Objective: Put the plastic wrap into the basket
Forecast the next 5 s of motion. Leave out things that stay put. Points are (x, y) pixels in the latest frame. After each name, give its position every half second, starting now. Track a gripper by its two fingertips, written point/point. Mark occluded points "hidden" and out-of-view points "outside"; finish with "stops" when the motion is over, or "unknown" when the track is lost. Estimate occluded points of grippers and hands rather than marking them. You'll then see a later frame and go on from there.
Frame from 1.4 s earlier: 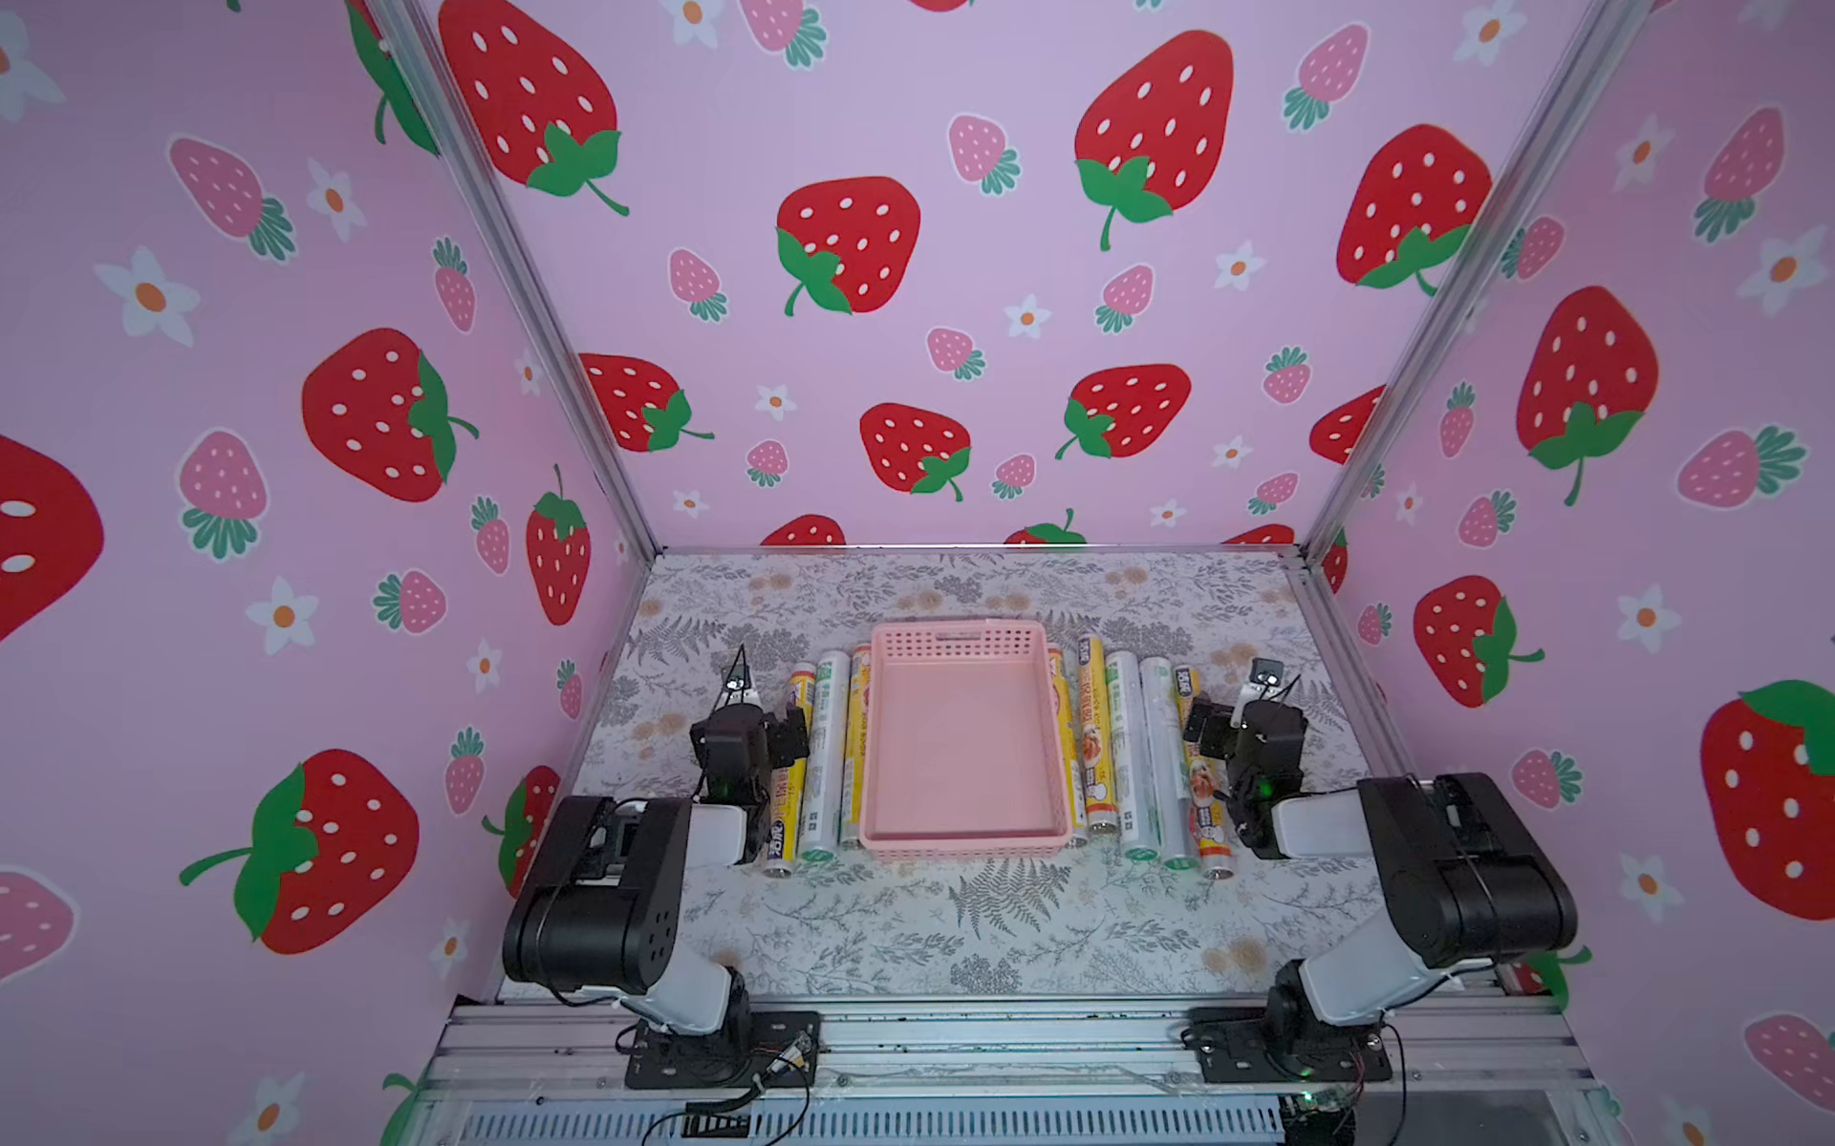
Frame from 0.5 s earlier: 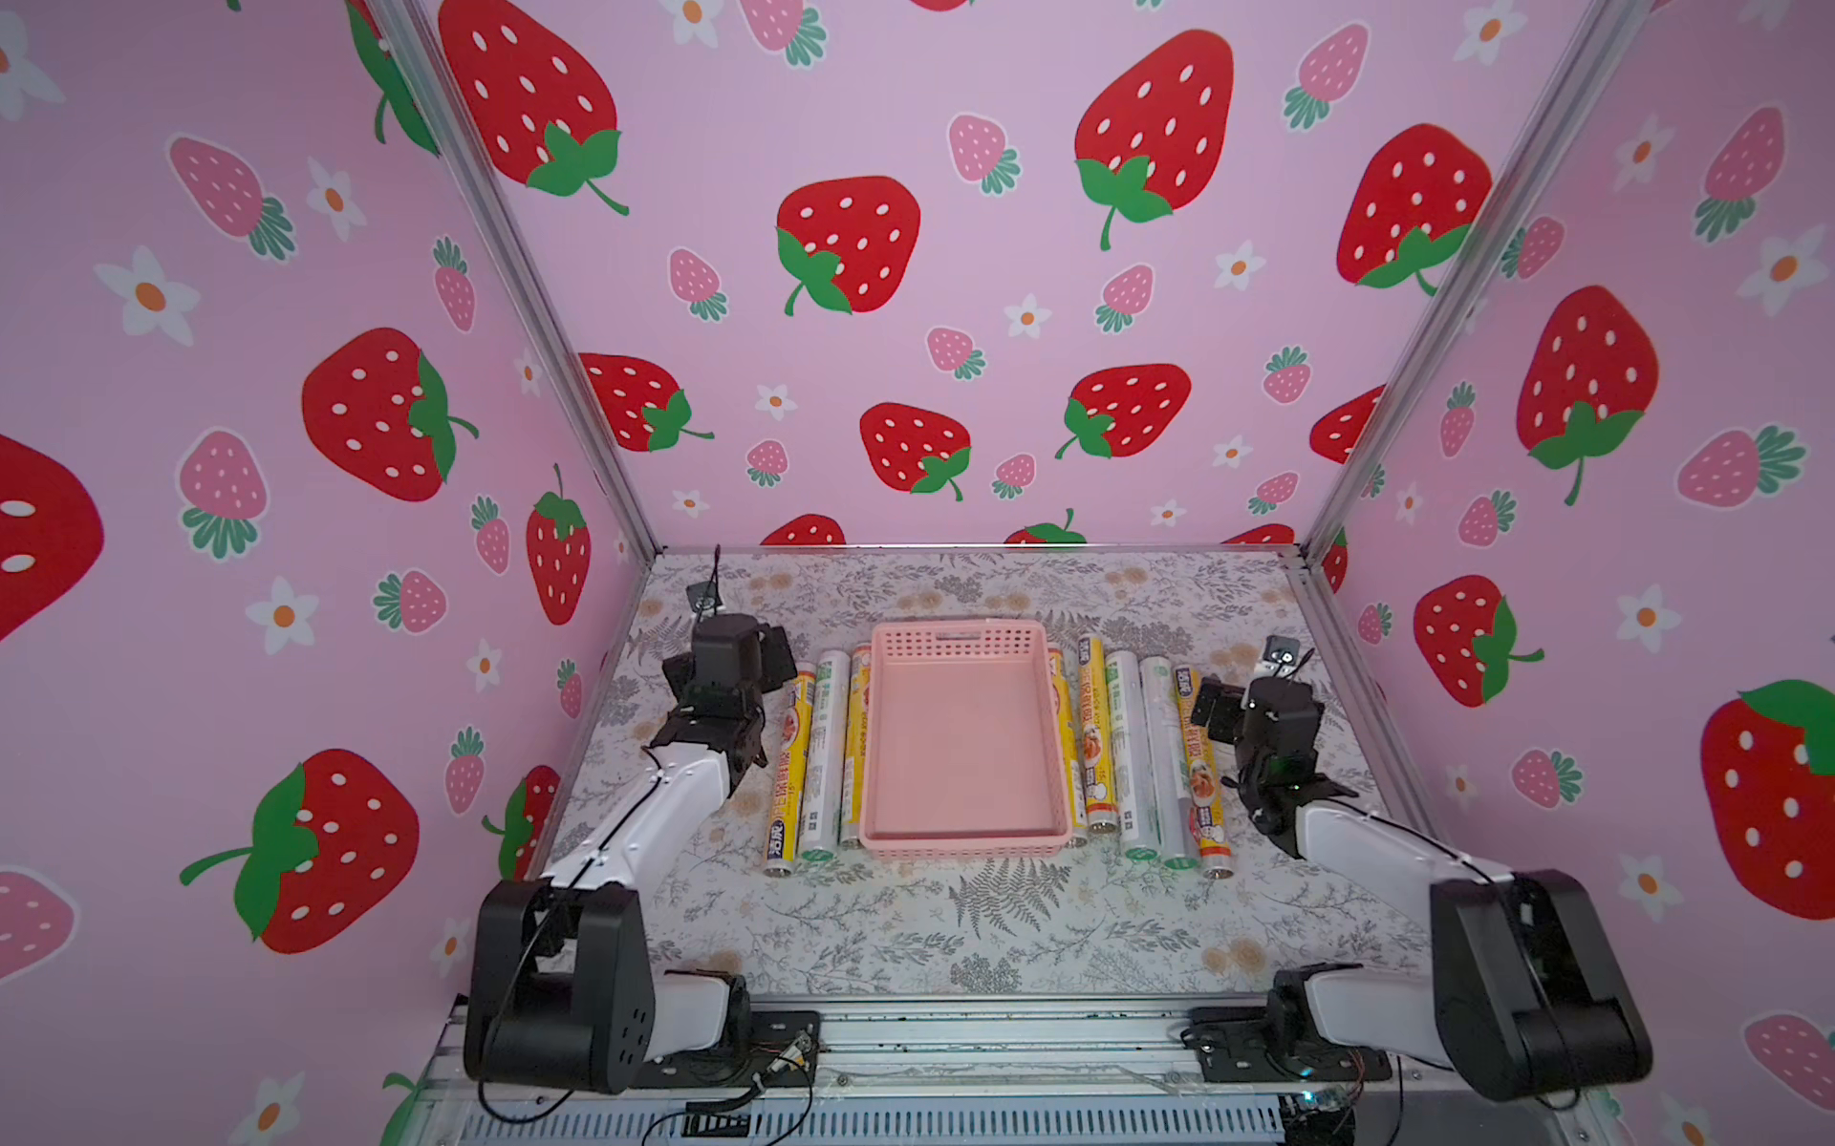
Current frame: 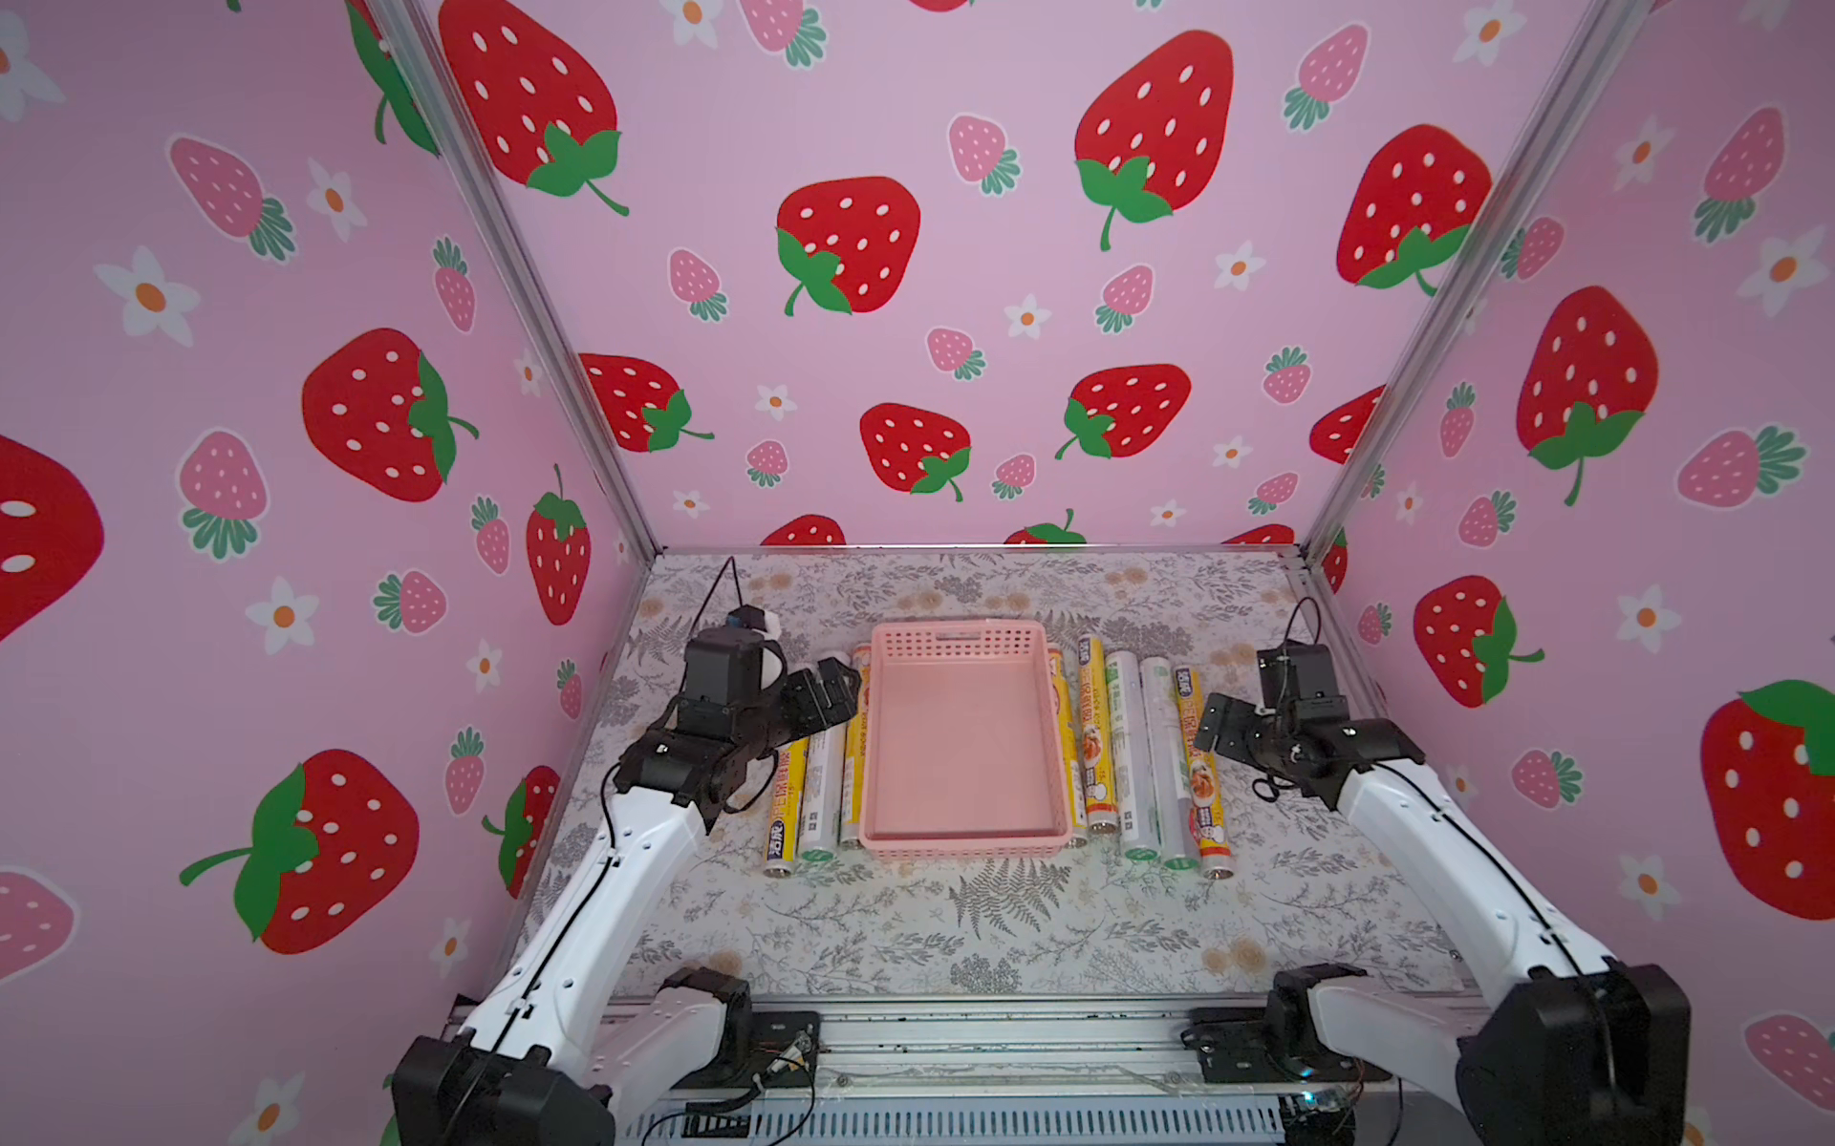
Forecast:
yellow plastic wrap roll: (1201, 768) (1201, 768) (1201, 768) (1205, 767) (1216, 766) (1226, 765) (1196, 739) (1138, 696) (1087, 692) (1039, 715) (1026, 724)
robot's left gripper: (796, 702)/(859, 677) (861, 741)/(925, 728) (853, 751)/(919, 741) (852, 753)/(918, 744) (858, 758)/(925, 750) (862, 762)/(929, 755) (847, 759)/(916, 752) (828, 750)/(901, 746) (895, 780)/(953, 765) (882, 786)/(940, 769) (872, 790)/(930, 773)
robot's right gripper: (1204, 721)/(1273, 748) (1188, 772)/(1243, 800) (1188, 775)/(1231, 797) (1198, 773)/(1240, 798) (1190, 769)/(1242, 797) (1195, 782)/(1238, 803) (1236, 758)/(1262, 771) (1167, 701)/(1193, 709) (1028, 729)/(1054, 733) (1005, 740)/(1030, 744) (1003, 756)/(1028, 758)

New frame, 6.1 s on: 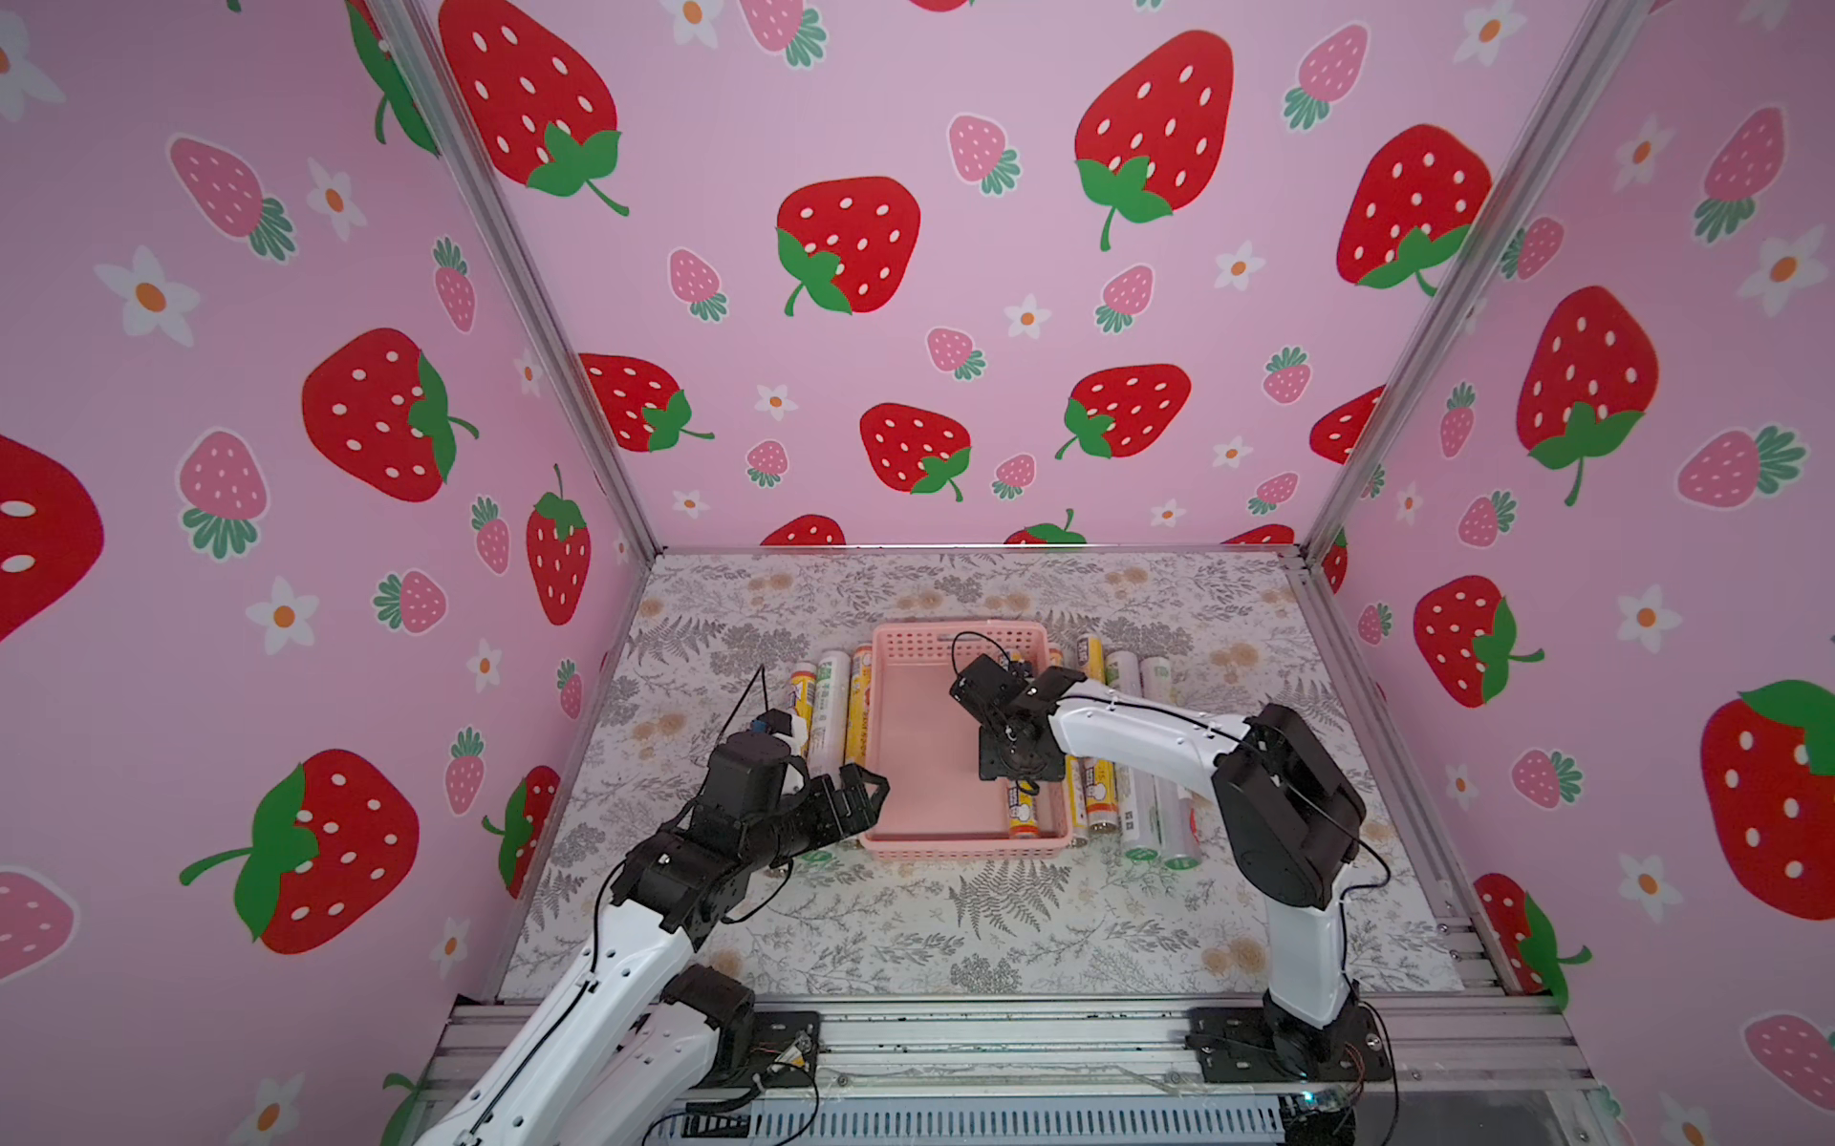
white and green plastic wrap roll: (1167, 759) (1167, 759) (1167, 759) (1167, 759) (1167, 759) (1167, 759) (1169, 759) (1177, 753) (1172, 736) (1166, 719) (1145, 708)
robot's left gripper: (826, 810)/(886, 785) (825, 810)/(886, 787) (823, 807)/(884, 783) (823, 808)/(883, 783) (871, 817)/(934, 802) (902, 823)/(969, 816) (897, 816)/(964, 809) (899, 819)/(967, 813) (910, 807)/(978, 804) (896, 783)/(965, 782) (901, 754)/(968, 751)
robot's right gripper: (995, 766)/(1037, 767) (976, 721)/(1019, 722) (955, 744)/(995, 745) (968, 737)/(1008, 737) (1056, 712)/(1102, 717) (1170, 766)/(1218, 786) (1156, 768)/(1201, 788) (1163, 774)/(1205, 796) (1171, 777)/(1205, 794) (1184, 772)/(1218, 790) (1110, 707)/(1147, 718)

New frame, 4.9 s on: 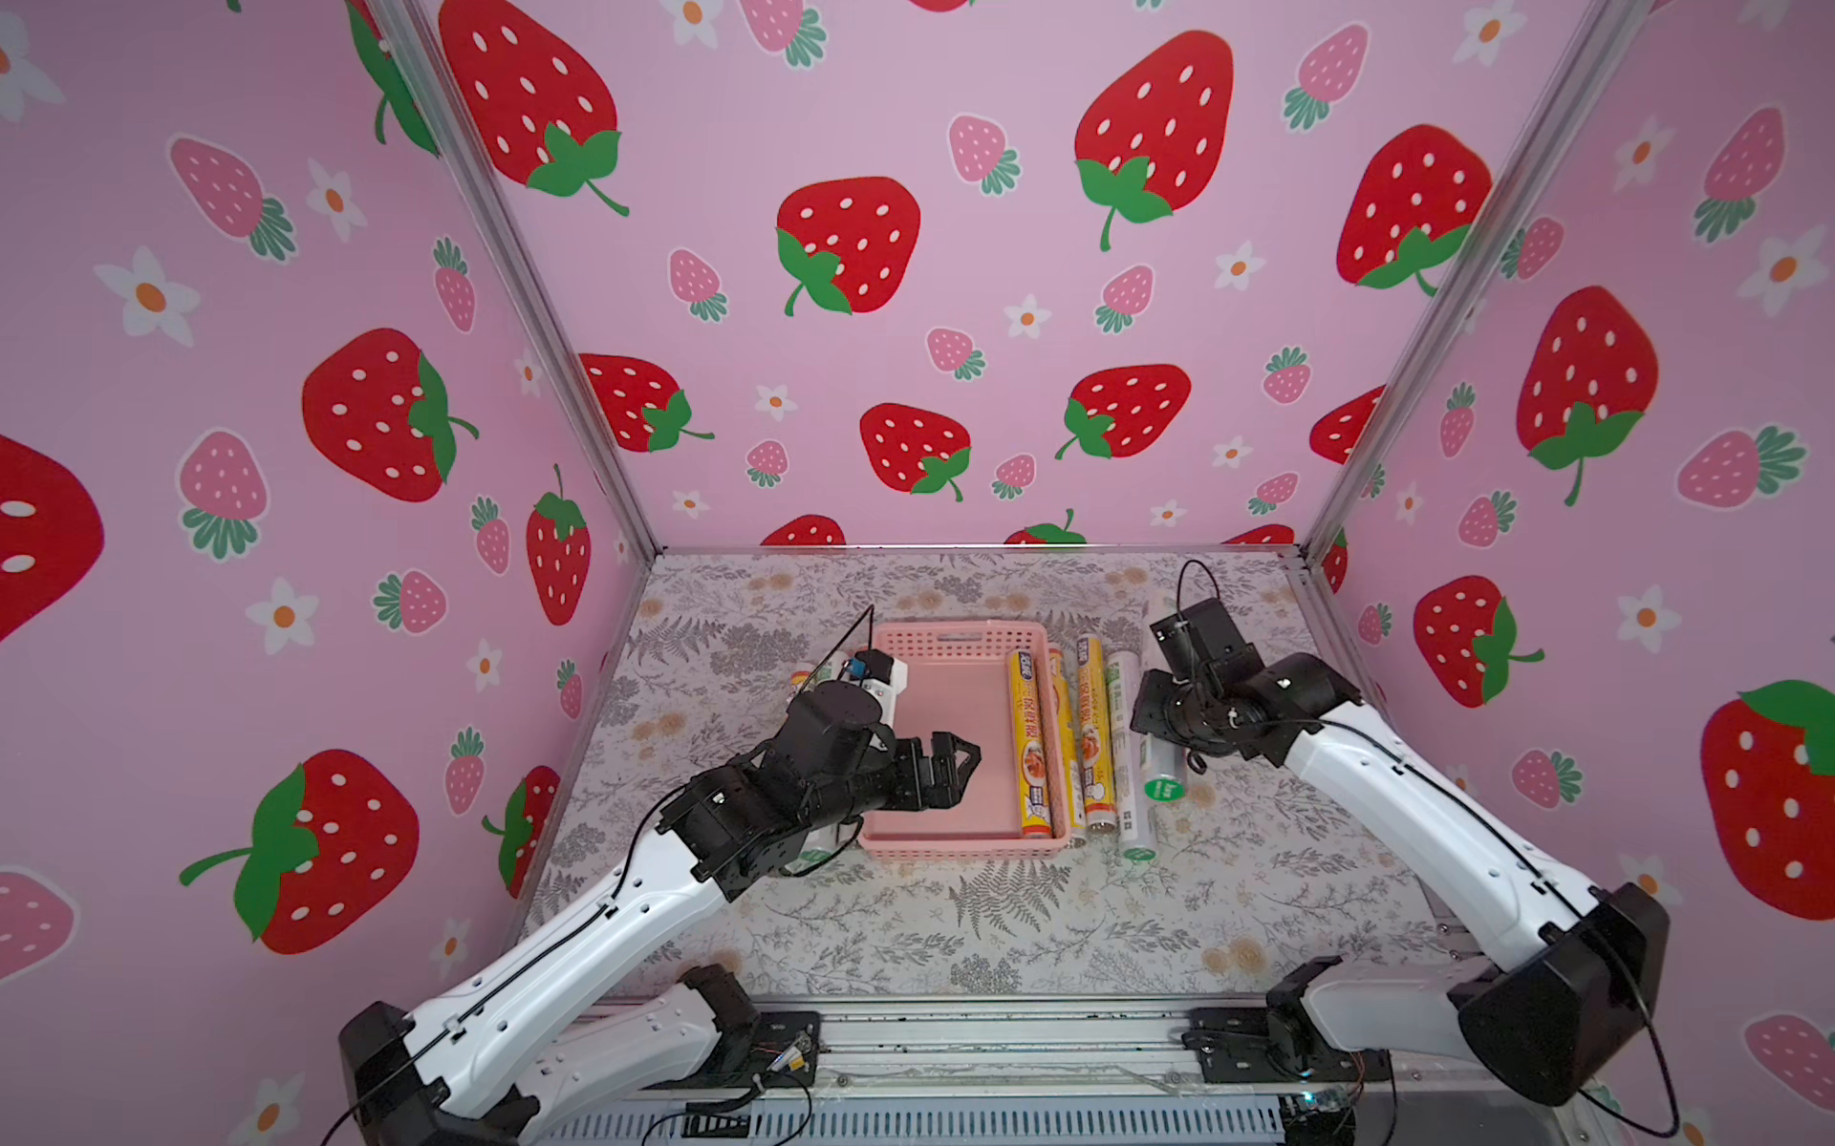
white and green plastic wrap roll: (1161, 705) (1081, 721) (1001, 736) (997, 738) (993, 740) (989, 742) stops
robot's left gripper: (910, 755)/(978, 754) (837, 791)/(903, 775) (847, 800)/(909, 781) (845, 808)/(907, 788) (845, 809)/(907, 790) (844, 813)/(906, 794) (893, 799)/(953, 781) (939, 792)/(999, 777) (945, 777)/(1008, 767) (961, 777)/(1027, 774) (944, 762)/(1012, 760)
robot's right gripper: (1134, 709)/(1171, 720) (1019, 753)/(1056, 758) (976, 753)/(1011, 760) (972, 754)/(1006, 759) (970, 770)/(1004, 774) (966, 764)/(1006, 769) (1018, 702)/(1066, 711) (1119, 770)/(1167, 783) stops

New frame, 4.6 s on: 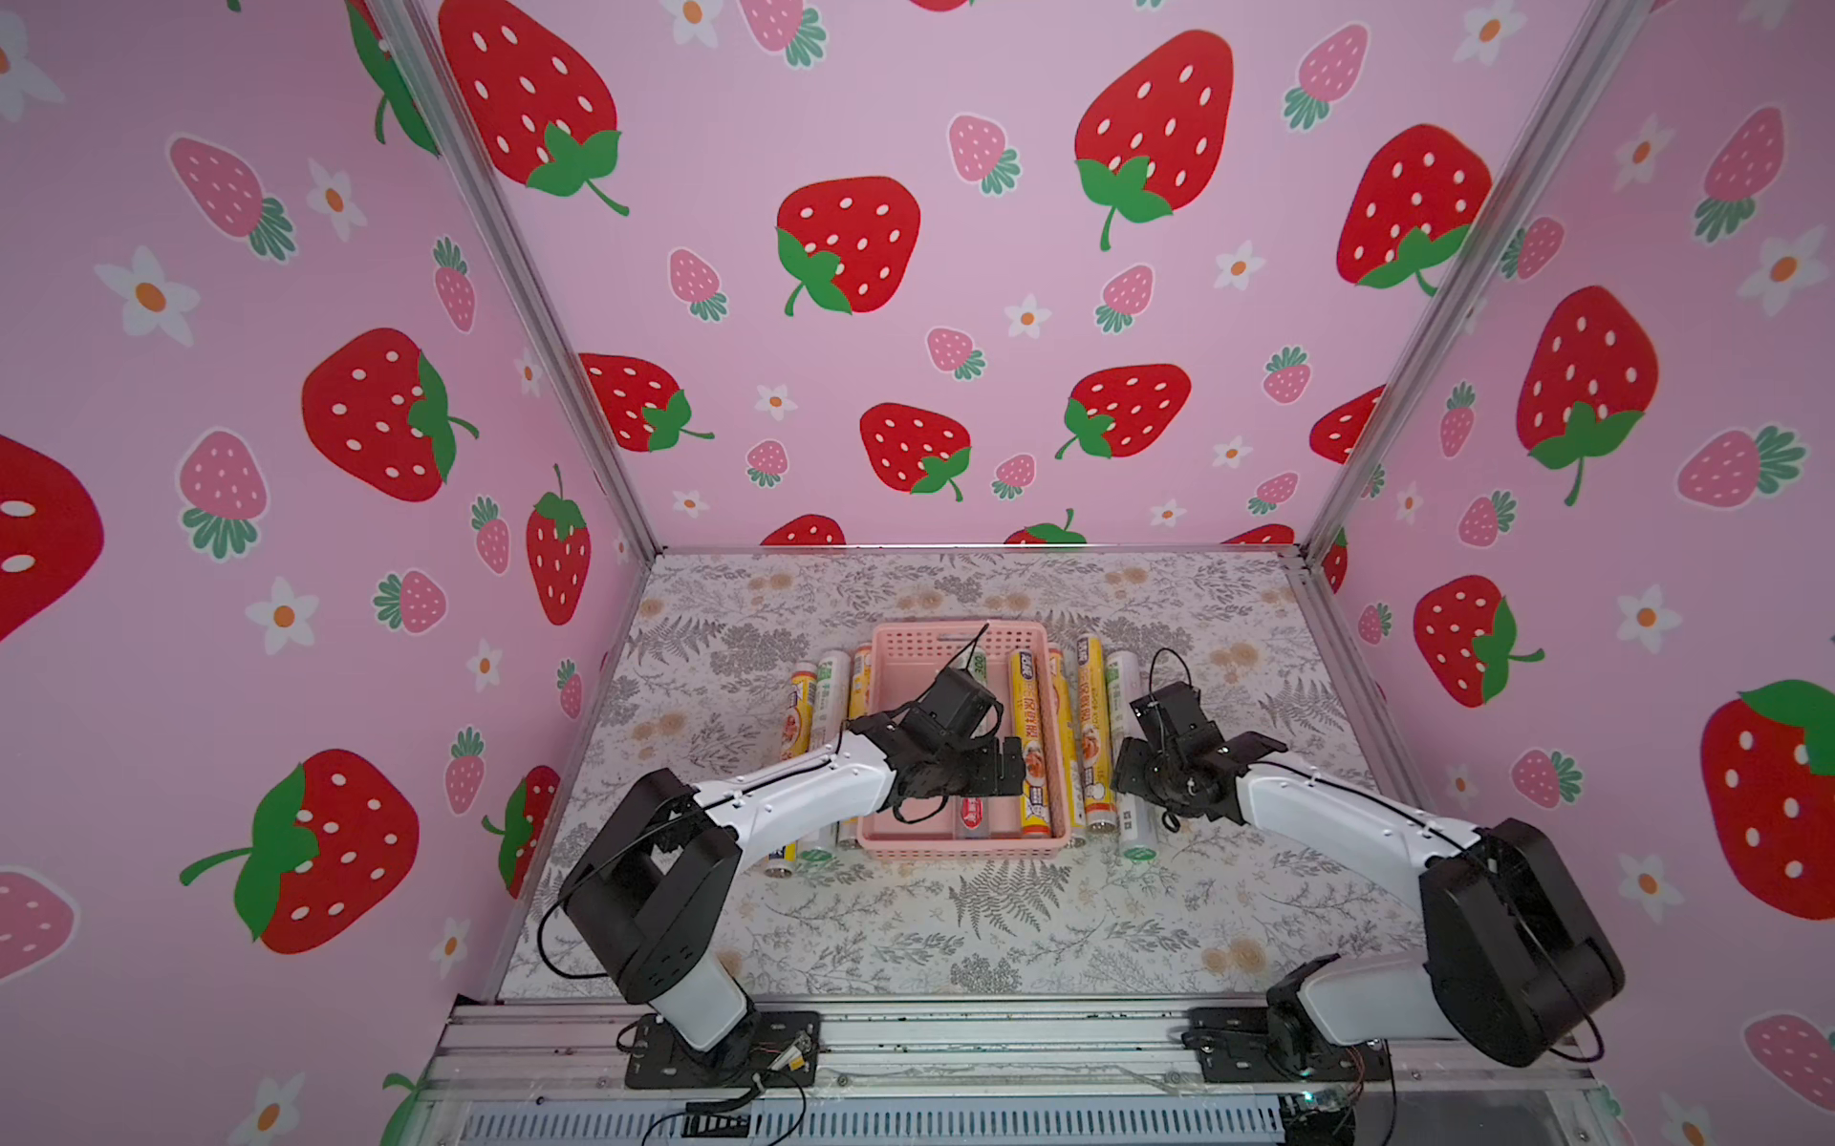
white and green plastic wrap roll: (1130, 753) (1134, 753) (1138, 753) (1144, 752) (1150, 751) (1161, 737) (1123, 720) (1048, 728) (1013, 736) (997, 740) (989, 741)
robot's left gripper: (959, 775)/(1026, 772) (942, 769)/(1009, 768) (962, 762)/(1028, 761) (984, 762)/(1049, 763) (957, 755)/(1025, 756) (874, 761)/(947, 756) (835, 784)/(904, 768) (832, 810)/(898, 794) (840, 817)/(904, 800) stops
robot's right gripper: (1119, 771)/(1162, 786) (1118, 778)/(1160, 792) (1123, 777)/(1165, 792) (1124, 775)/(1164, 790) (1132, 776)/(1166, 788) (1155, 770)/(1191, 782) (1103, 721)/(1140, 727) (1025, 748)/(1061, 753) (987, 753)/(1022, 759) (975, 756)/(1009, 762) (969, 758)/(1003, 764)

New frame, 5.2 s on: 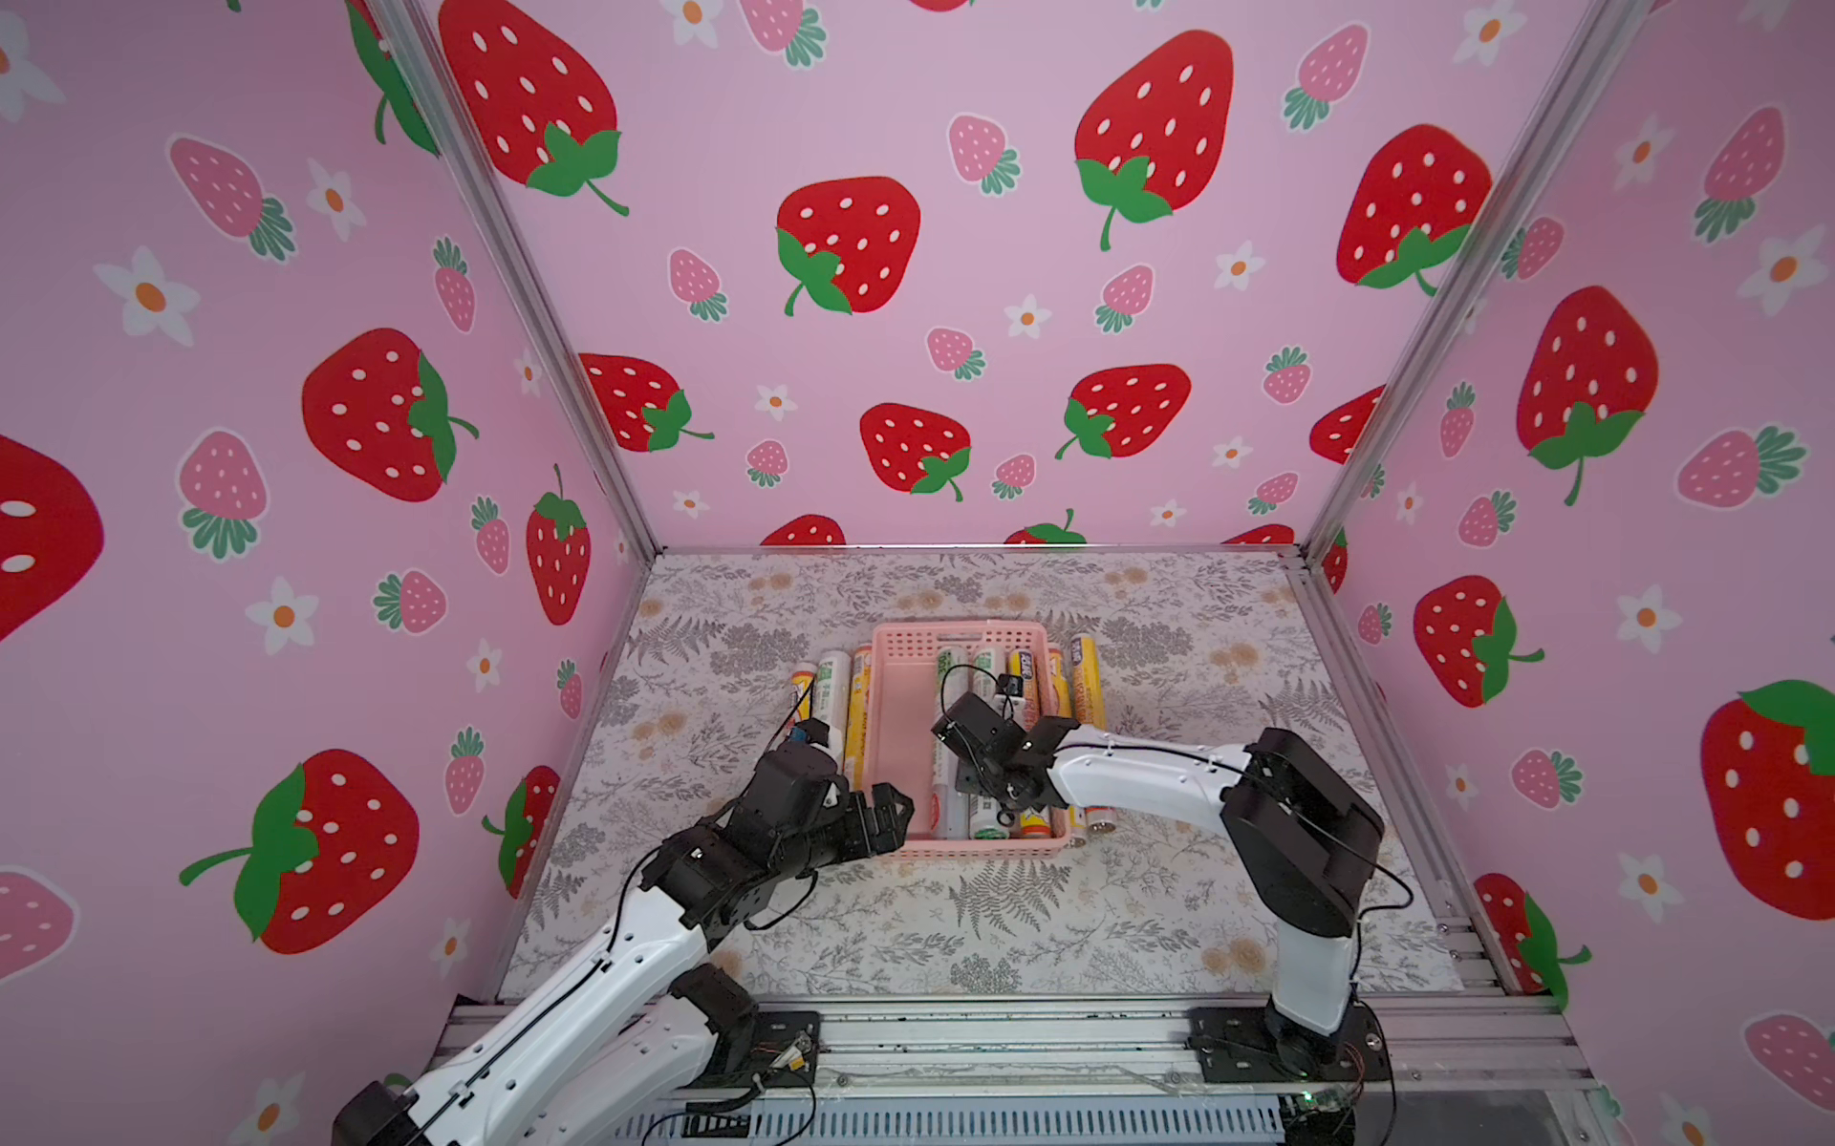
white and green plastic wrap roll: (949, 742) (935, 742) (923, 742) stops
yellow plastic wrap roll: (1092, 733) (1092, 733) (1092, 733) (1092, 733) (1092, 733) (1092, 733) (1102, 730) (1114, 726) (1086, 724) (1033, 723) (980, 722)
robot's left gripper: (845, 822)/(911, 806) (838, 822)/(906, 806) (838, 816)/(909, 800) (869, 802)/(937, 792) (845, 794)/(907, 773) (836, 784)/(898, 761) (828, 782)/(890, 758) (824, 787)/(887, 763) (816, 774)/(881, 751) (836, 768)/(897, 743) (830, 781)/(890, 755)
robot's right gripper: (967, 765)/(1001, 770) (963, 772)/(1001, 777) (960, 726)/(1002, 731) (1040, 745)/(1085, 749) (997, 762)/(1040, 762) (1101, 732)/(1144, 742) (1082, 750)/(1121, 758) (1091, 750)/(1123, 757) (1112, 731)/(1139, 737) (1016, 737)/(1044, 740) (950, 762)/(978, 765)

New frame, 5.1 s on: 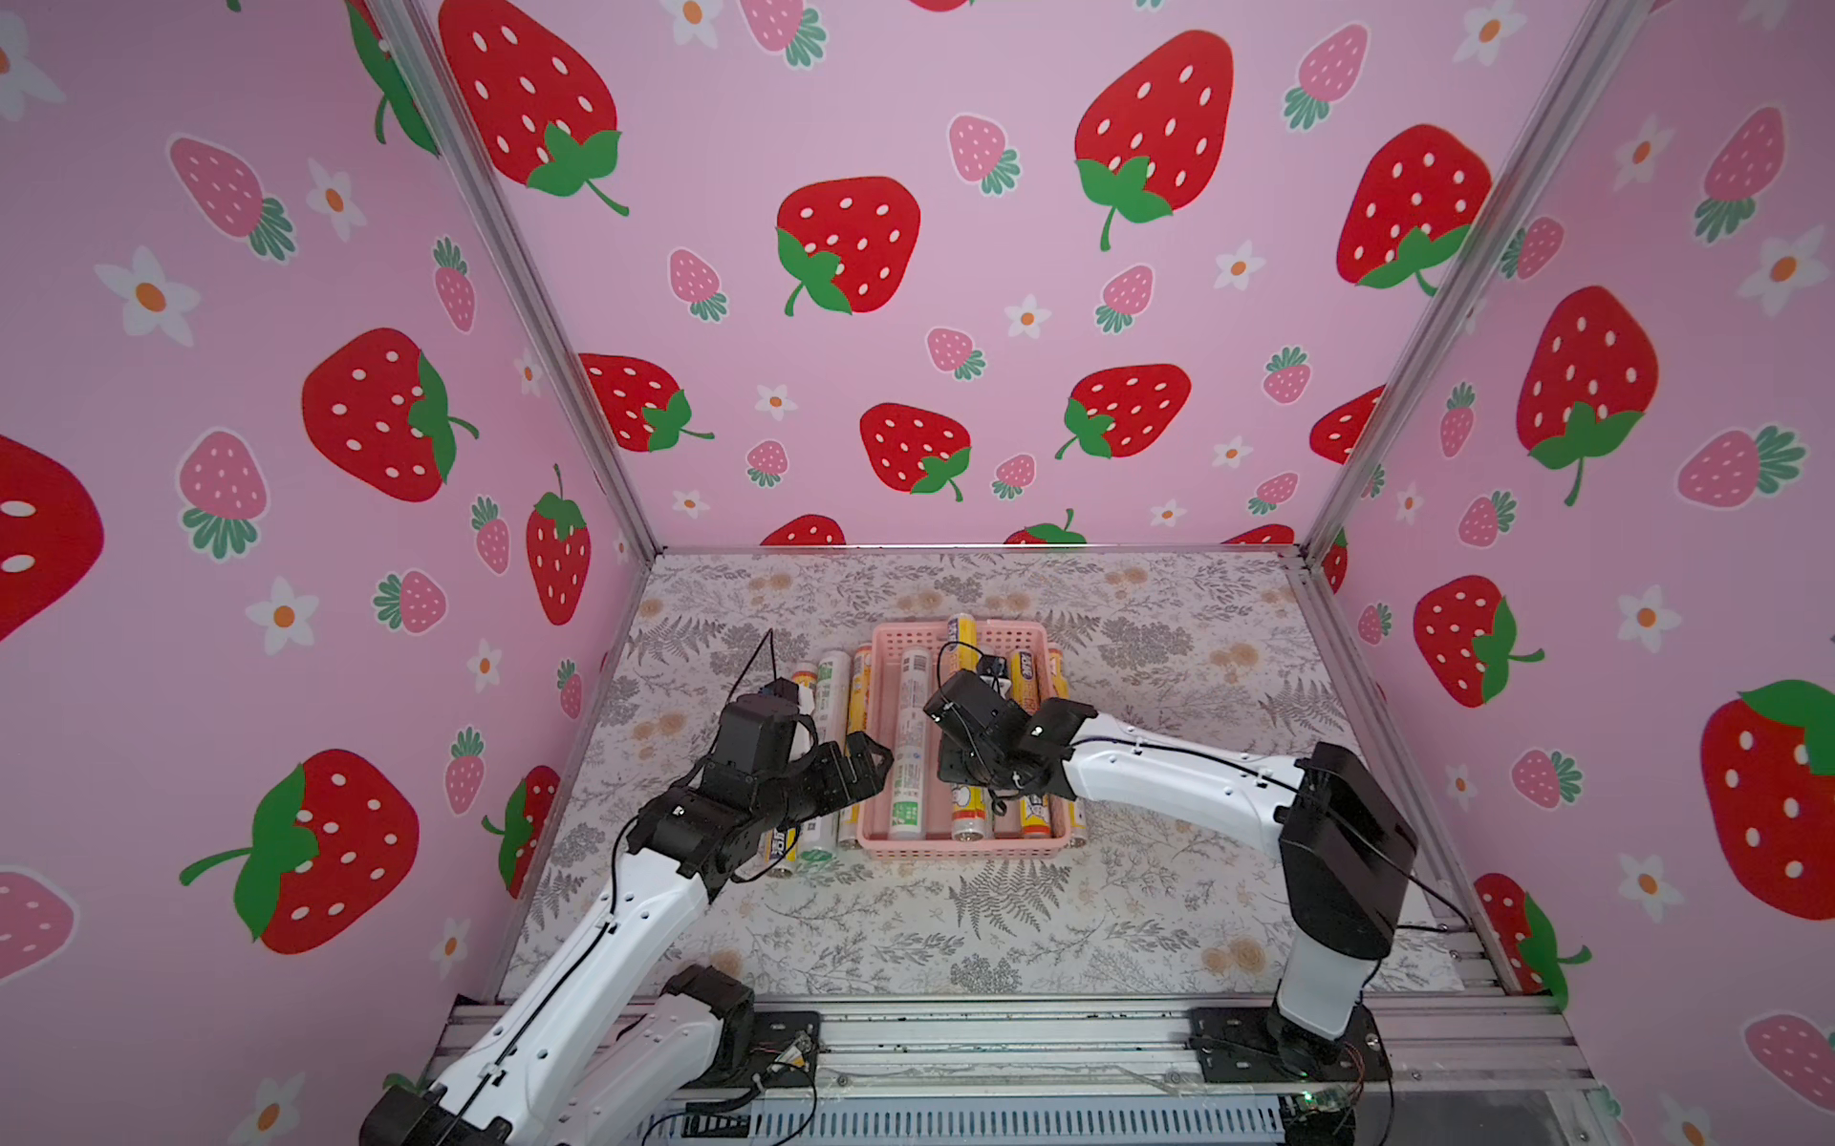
yellow plastic wrap roll: (969, 722) (955, 725) (949, 736) (940, 742) stops
thin yellow plastic wrap roll: (1064, 739) (1064, 739) (1064, 739) (1064, 739) (1064, 739) (1064, 739) (1065, 739) (1073, 739) (1099, 739) (1104, 739) (1118, 739)
robot's left gripper: (830, 783)/(890, 757) (821, 787)/(883, 762) (822, 790)/(884, 764) (801, 797)/(866, 768) (794, 810)/(859, 783) (821, 817)/(884, 791) (836, 821)/(902, 798) (836, 820)/(902, 798) (836, 820)/(903, 799) (836, 821)/(903, 800) (846, 790)/(914, 776)
robot's right gripper: (943, 756)/(971, 759) (931, 754)/(958, 757) (926, 766)/(952, 769) (920, 771)/(957, 774) (945, 727)/(987, 729) (1071, 754)/(1115, 760) (1065, 768)/(1104, 776) (1062, 761)/(1100, 769) (1098, 776)/(1141, 785) (1091, 775)/(1132, 779) (1111, 775)/(1138, 778)

